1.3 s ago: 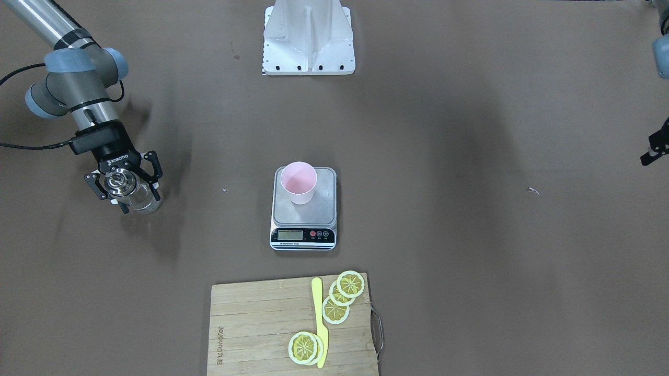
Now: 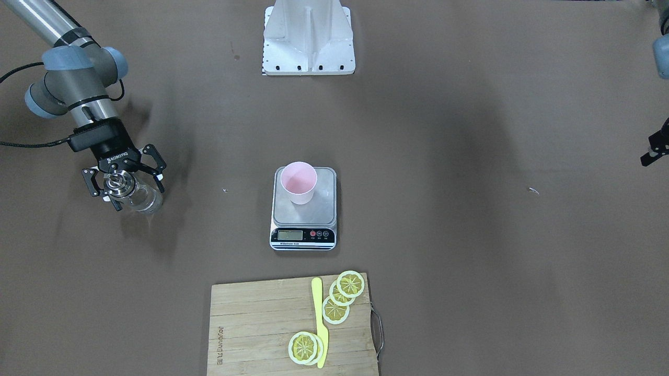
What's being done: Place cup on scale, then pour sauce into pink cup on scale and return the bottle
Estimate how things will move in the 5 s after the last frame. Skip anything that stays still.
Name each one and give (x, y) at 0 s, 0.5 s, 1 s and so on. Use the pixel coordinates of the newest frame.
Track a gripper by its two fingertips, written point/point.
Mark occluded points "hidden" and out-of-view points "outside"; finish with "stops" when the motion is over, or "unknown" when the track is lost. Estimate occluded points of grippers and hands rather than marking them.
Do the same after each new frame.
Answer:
robot's left gripper: outside/(644, 163) outside/(644, 164) outside/(645, 163) outside/(645, 162) outside/(645, 162) outside/(645, 163) outside/(645, 162) outside/(645, 161) outside/(661, 159) outside outside
robot's right gripper: (160, 194)/(120, 210) (151, 192)/(110, 208) (152, 191)/(113, 206) (154, 188)/(115, 202) (149, 178)/(109, 191) (131, 164)/(92, 177) (95, 154)/(54, 167) (40, 174)/outside outside outside outside

